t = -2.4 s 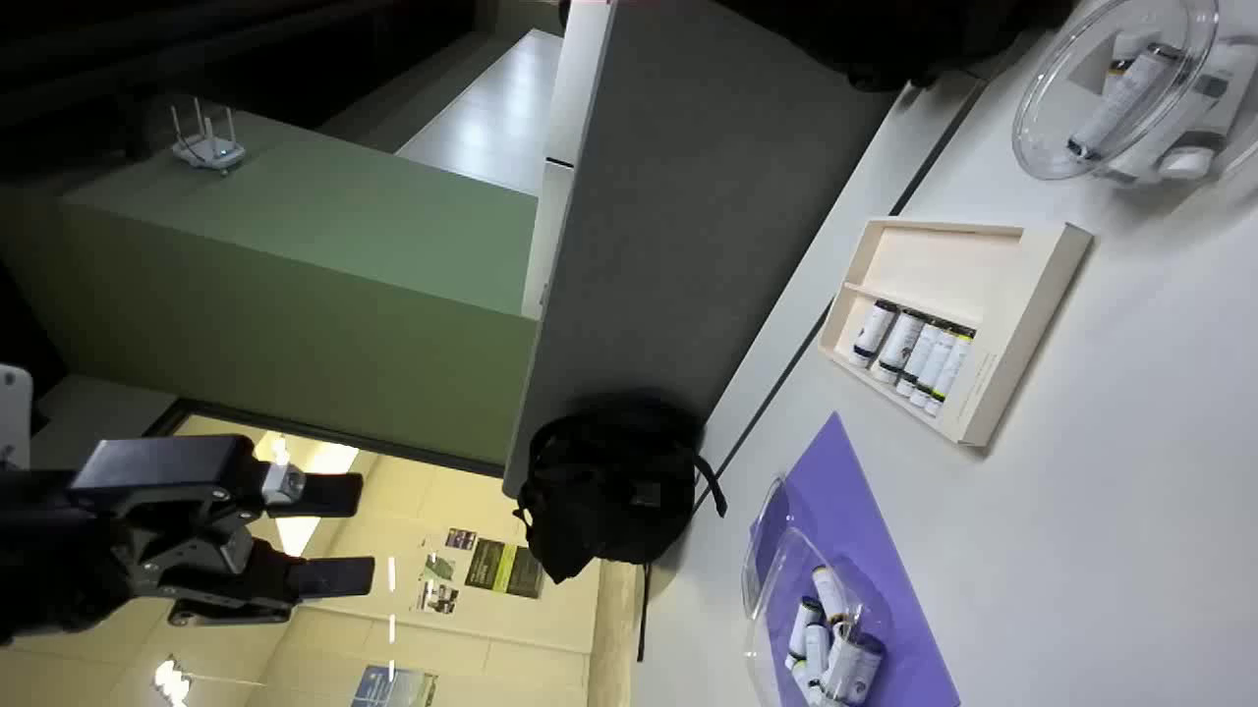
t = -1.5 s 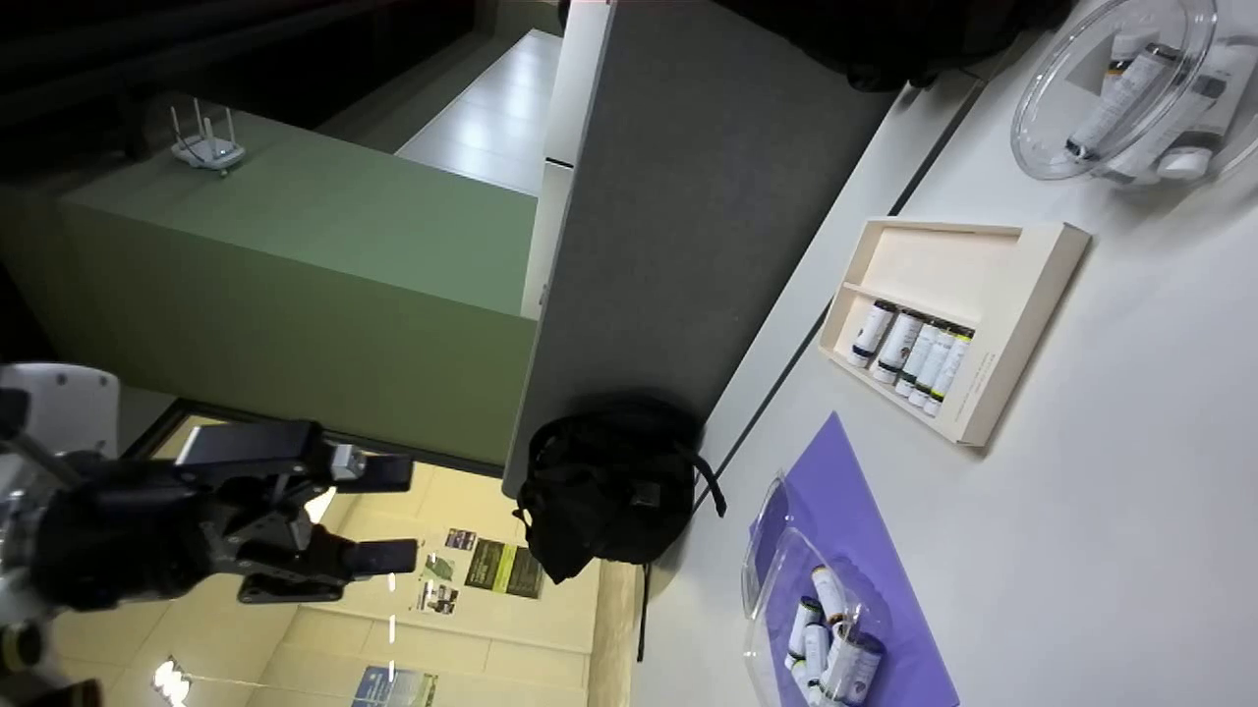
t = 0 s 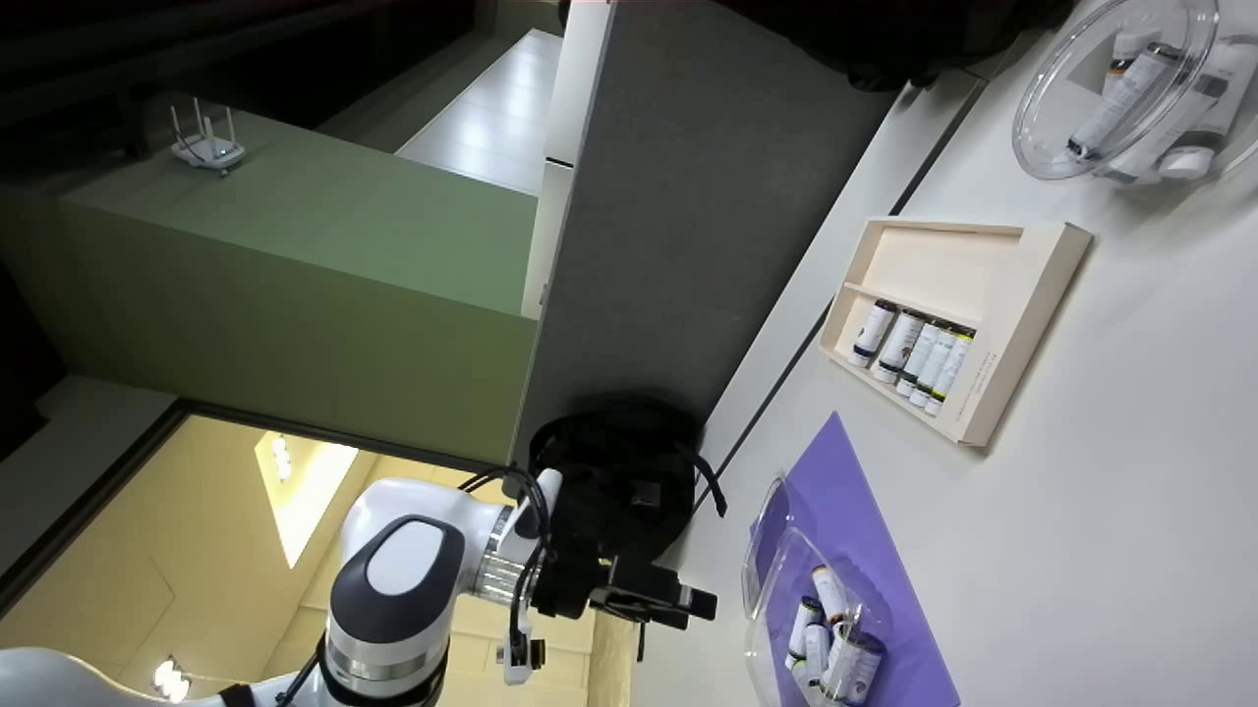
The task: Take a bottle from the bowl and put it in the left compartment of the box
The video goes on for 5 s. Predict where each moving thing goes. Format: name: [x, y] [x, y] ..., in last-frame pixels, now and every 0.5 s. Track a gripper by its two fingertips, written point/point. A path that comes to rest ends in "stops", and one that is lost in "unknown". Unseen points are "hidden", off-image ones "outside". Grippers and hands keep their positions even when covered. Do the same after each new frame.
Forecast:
gripper: [711, 604]/[685, 617] [784, 641]/[752, 633] [828, 649]/[792, 634] [841, 651]/[807, 634] [862, 648]/[828, 631] [870, 643]/[844, 632] [874, 640]/[849, 630] [864, 631]/[854, 628] [861, 641]/[860, 641] [858, 646]/[858, 646] [814, 628]/[814, 628]

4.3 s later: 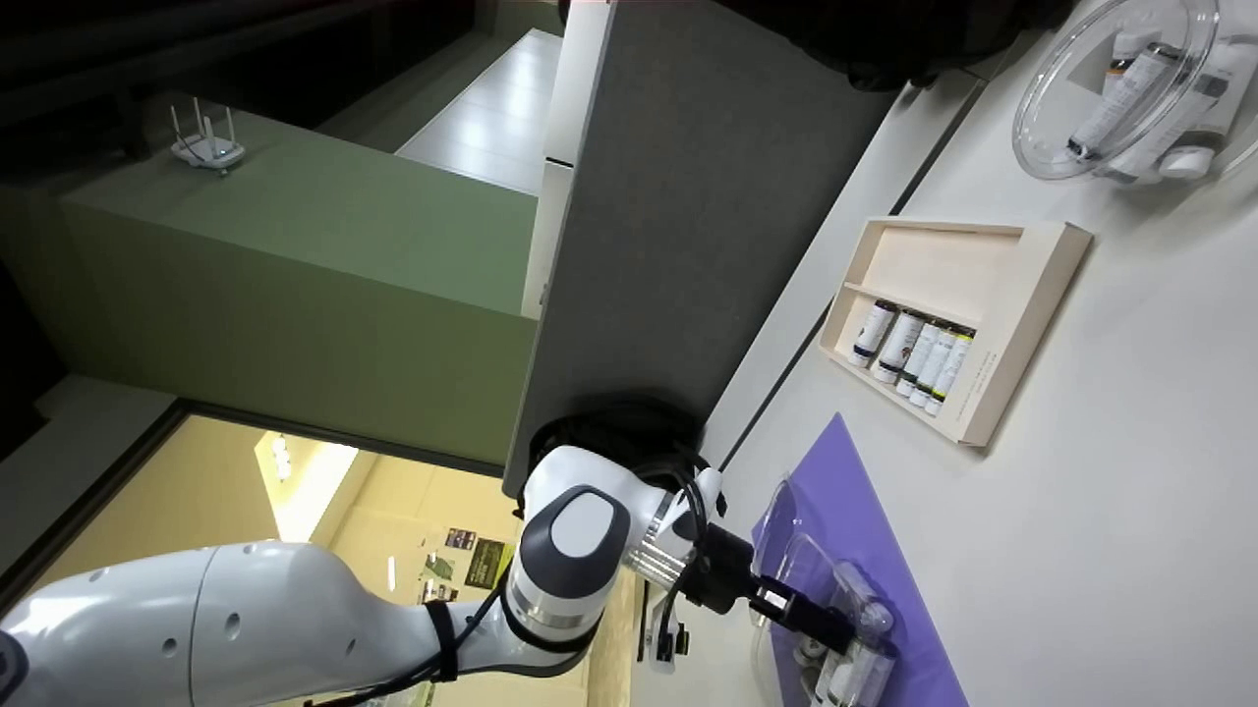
small white bottle with dark cap: [828, 670] [835, 657] [834, 657] [832, 658] [829, 655] [830, 654] [823, 652] [787, 633] [736, 575] [753, 533] [755, 532]
gripper: [860, 646]/[860, 646] [836, 635]/[836, 635] [786, 621]/[785, 621] [822, 641]/[805, 638] [856, 625]/[820, 629] [859, 628]/[835, 630] [860, 628]/[843, 629] [803, 605]/[788, 605] [742, 538]/[728, 539] [766, 489]/[752, 493] [765, 490]/[752, 494]

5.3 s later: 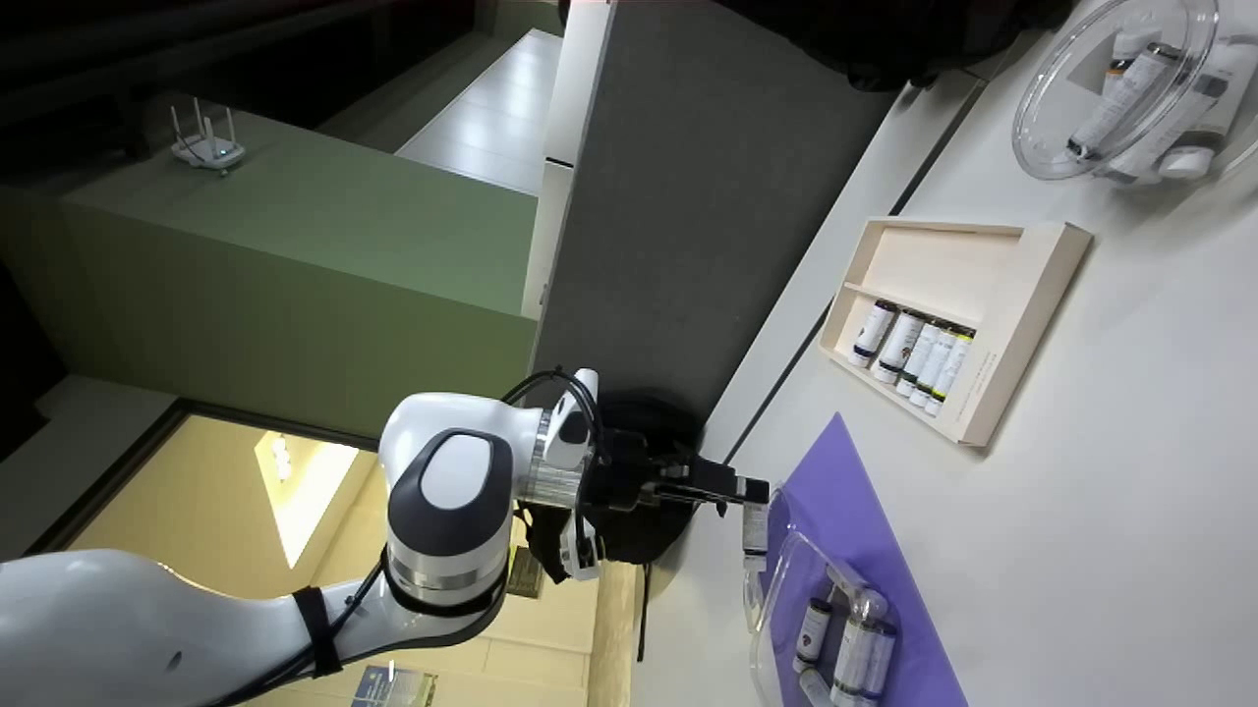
small white bottle with dark cap: [755, 532] [748, 460] [749, 425] [753, 385] [756, 330] [760, 322] [763, 321] [766, 320] [777, 319] [794, 312] [822, 303]
gripper: [765, 490]/[752, 494] [760, 434]/[745, 437] [765, 371]/[750, 376] [768, 359]/[752, 363] [779, 285]/[761, 289] [779, 295]/[761, 298] [785, 288]/[767, 292] [793, 292]/[778, 294] [801, 294]/[786, 297] [821, 281]/[804, 283] [855, 282]/[835, 281]

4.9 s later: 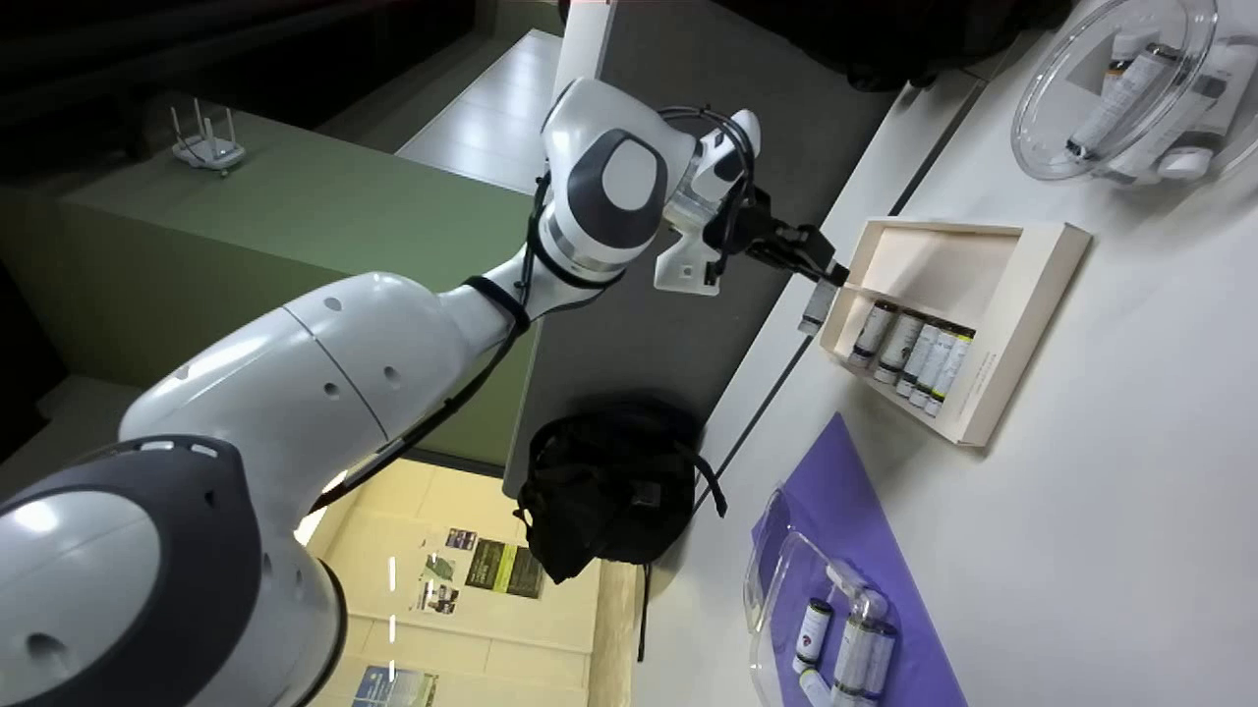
small white bottle with dark cap: [820, 302] [830, 306] [834, 312] [836, 318] [841, 320] [856, 325] [861, 326] [861, 326] [861, 326] [863, 329] [865, 344]
gripper: [847, 278]/[827, 278] [867, 284]/[847, 283] [857, 291]/[837, 290] [862, 302]/[844, 299] [870, 304]/[851, 300] [887, 309]/[858, 304] [874, 313]/[851, 310] [843, 289]/[837, 289] [851, 305]/[845, 304] [863, 312]/[857, 312] [869, 327]/[862, 327]

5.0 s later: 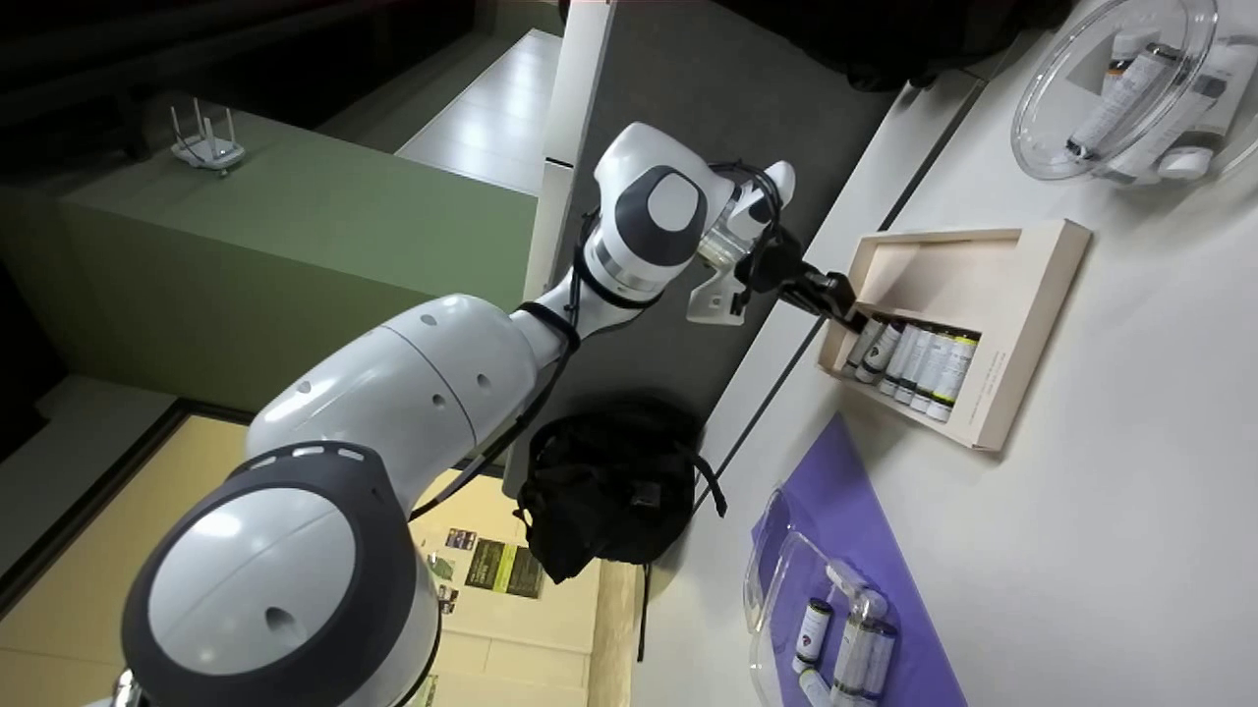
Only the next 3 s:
small white bottle with dark cap: [865, 344] [875, 352] [877, 353] [877, 353] [877, 353] [882, 353] [889, 352]
gripper: [869, 327]/[862, 327] [877, 339]/[871, 338] [877, 342]/[871, 342] [863, 347]/[856, 348] [860, 365]/[854, 366] [876, 380]/[870, 381] [880, 384]/[874, 386]

